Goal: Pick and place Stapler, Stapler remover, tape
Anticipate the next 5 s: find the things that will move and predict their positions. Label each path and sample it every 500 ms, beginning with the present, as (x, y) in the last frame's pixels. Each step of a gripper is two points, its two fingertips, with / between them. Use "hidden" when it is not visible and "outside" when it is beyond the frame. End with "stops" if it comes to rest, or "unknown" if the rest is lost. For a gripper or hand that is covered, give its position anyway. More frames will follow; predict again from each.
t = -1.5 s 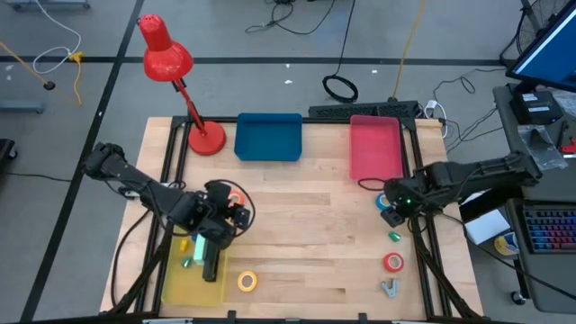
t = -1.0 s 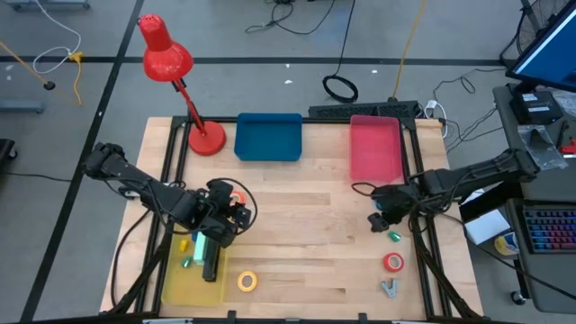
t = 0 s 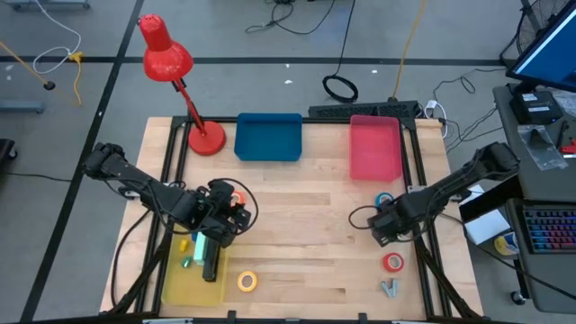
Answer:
small green stapler: hidden hidden (394, 237) hidden hidden hidden (313, 201) (305, 201) stops
robot's left gripper: (234, 198)/(246, 204) (234, 198)/(245, 205) (234, 198)/(245, 205) (233, 199)/(245, 206) (233, 199)/(245, 206) (237, 203)/(248, 209) (271, 201)/(279, 210) (294, 189)/(298, 199) (306, 193)/(309, 201) (311, 194)/(314, 202) (311, 195)/(313, 203)
robot's right gripper: (396, 234)/(404, 229) (393, 236)/(401, 231) (389, 235)/(397, 230) (395, 240)/(402, 235) (391, 240)/(394, 238) (355, 237)/(357, 237) (315, 207)/(316, 207) (300, 206)/(300, 204) stops

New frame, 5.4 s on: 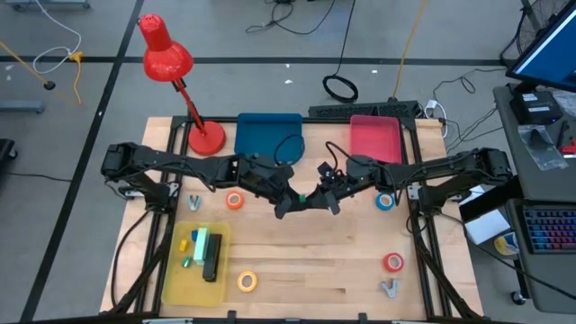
small green stapler: (302, 200) (302, 200) (302, 200) hidden hidden (292, 208) (212, 233) (183, 266) (174, 283) (178, 294) (178, 294)
robot's left gripper: (305, 199)/(308, 207) (304, 193)/(306, 201) (305, 191)/(307, 200) (305, 192)/(307, 197) (306, 194)/(306, 196) (295, 201)/(296, 203) (218, 227)/(220, 228) (191, 267)/(193, 268) (185, 275)/(187, 276) (192, 276)/(194, 277) (219, 236)/(221, 236)

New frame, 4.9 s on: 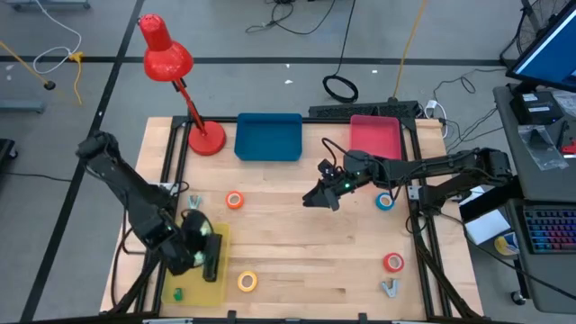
robot's left gripper: (217, 248)/(219, 248) (222, 198)/(224, 199) (200, 185)/(210, 188) (199, 193)/(211, 196) (220, 192)/(230, 194) (228, 193)/(237, 193) (201, 196)/(210, 197) (195, 198)/(204, 198) (194, 202)/(203, 203) (195, 206)/(204, 208) (197, 205)/(197, 205)
robot's right gripper: (303, 203)/(303, 199) (300, 195)/(301, 191) (300, 193)/(301, 189) (299, 192)/(300, 187) (299, 190)/(300, 186) (299, 188)/(300, 183) (299, 188)/(300, 184) (299, 188)/(300, 183) (300, 190)/(301, 185) (301, 194)/(302, 189) (302, 195)/(302, 190)

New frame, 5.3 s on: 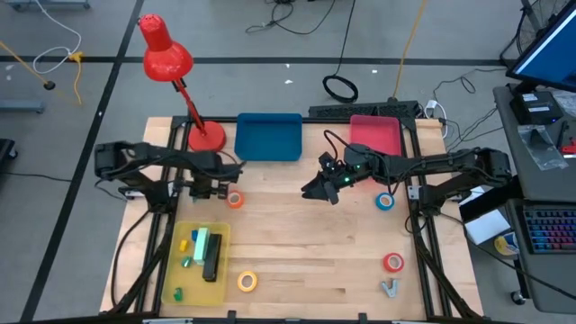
light blue staple remover: hidden hidden (279, 157) (289, 170) (296, 174) (298, 174) (300, 174) (300, 174) (301, 173) (312, 170) (335, 167)
robot's left gripper: (197, 199)/(197, 199) (221, 176)/(221, 176) (277, 158)/(277, 158) (291, 174)/(291, 174) (296, 177)/(296, 177) (298, 175)/(298, 175) (300, 176)/(300, 176) (300, 174)/(300, 175) (298, 174)/(300, 178) (291, 179)/(294, 183) (285, 174)/(291, 179)
robot's right gripper: (302, 195)/(302, 190) (302, 194)/(302, 189) (302, 180)/(301, 176) (302, 172)/(300, 166) (302, 167)/(301, 161) (301, 168)/(300, 164) (301, 166)/(301, 165) (301, 165)/(301, 165) (301, 165)/(301, 165) (306, 156)/(306, 156) (364, 141)/(364, 141)

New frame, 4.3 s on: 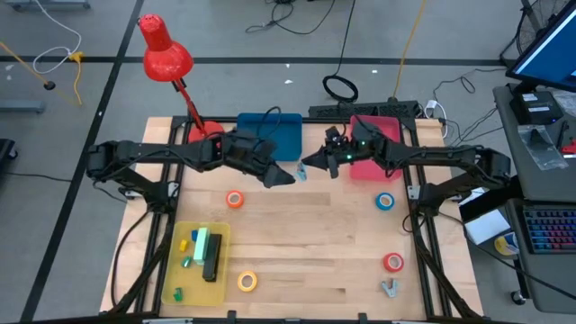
light blue staple remover: (301, 171) (325, 168) (348, 166) (371, 163) stops
robot's left gripper: (294, 177)/(296, 181) (286, 178)/(290, 183) (285, 172)/(290, 176) (285, 173)/(291, 178) (286, 172)/(290, 178) (285, 168)/(291, 174) (286, 169)/(290, 176) (287, 175)/(291, 184) (287, 179)/(291, 188) (289, 188)/(290, 200) (270, 199)/(268, 212)
robot's right gripper: (302, 162)/(302, 162) (334, 140)/(334, 140) (374, 148)/(374, 148) (372, 154)/(372, 154) (370, 156)/(374, 153) (365, 172)/(368, 170) (373, 212)/(373, 210) (396, 267)/(395, 264) (391, 283)/(390, 280) (381, 276)/(380, 272) (389, 280)/(389, 280)

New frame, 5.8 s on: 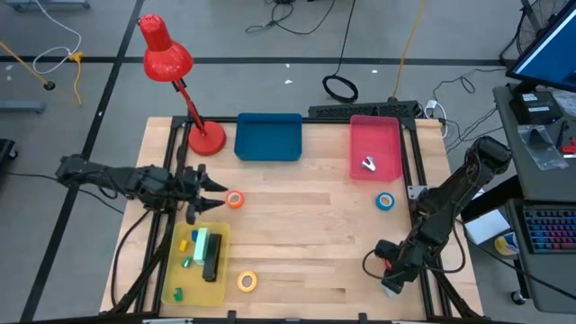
light blue staple remover: (390, 288) hidden hidden hidden hidden (359, 194) (364, 151) hidden hidden hidden (373, 146)
robot's left gripper: (229, 191)/(227, 203) (227, 191)/(225, 203) (227, 191)/(225, 203) (227, 191)/(225, 203) (227, 192)/(225, 203) (227, 192)/(225, 203) (227, 191)/(225, 203) (221, 183)/(219, 196) (223, 179)/(222, 192) (229, 182)/(227, 194) (229, 180)/(227, 192)
robot's right gripper: (388, 285)/(392, 277) (384, 294)/(388, 287) (381, 293)/(385, 286) (381, 292)/(382, 290) (376, 302)/(376, 301) (355, 195)/(355, 194) (363, 152)/(365, 151) (366, 144)/(367, 143) (367, 135)/(369, 135) (367, 143)/(371, 142) (364, 145)/(370, 144)

